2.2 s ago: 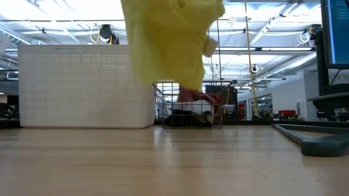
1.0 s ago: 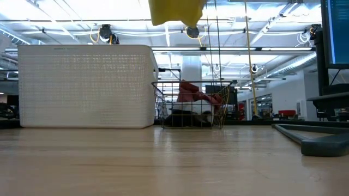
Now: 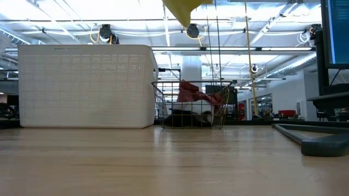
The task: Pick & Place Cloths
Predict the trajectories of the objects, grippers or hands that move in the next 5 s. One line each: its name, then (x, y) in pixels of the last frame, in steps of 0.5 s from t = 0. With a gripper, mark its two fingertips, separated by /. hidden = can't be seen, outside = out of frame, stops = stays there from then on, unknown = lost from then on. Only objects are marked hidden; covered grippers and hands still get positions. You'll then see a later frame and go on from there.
yellow cloth: (184, 3) (188, 3) (181, 2) (174, 6) (145, 28) (115, 51) (90, 71) hidden hidden hidden hidden
left gripper: outside outside outside outside outside outside (96, 59)/(100, 58) (96, 82)/(99, 81) (89, 88)/(104, 85) (90, 75)/(110, 67) (90, 48)/(106, 34)

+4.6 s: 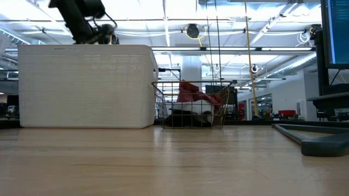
left gripper: (92, 70)/(111, 61) (90, 40)/(104, 24) outside outside outside outside (73, 2)/(48, 0) (76, 13)/(50, 0) (79, 28)/(52, 1) (79, 34)/(54, 4) (79, 33)/(54, 4)
right gripper: outside outside outside outside outside (270, 7)/(274, 1) (274, 15)/(278, 7) (276, 26)/(280, 20) (275, 39)/(278, 33) (273, 53)/(275, 46) (282, 47)/(286, 36)

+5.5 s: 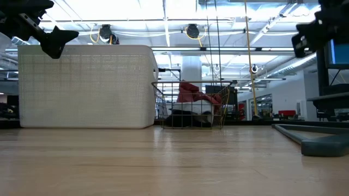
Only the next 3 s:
right gripper: (292, 40)/(297, 27) (291, 46)/(296, 36) (291, 51)/(296, 41) stops

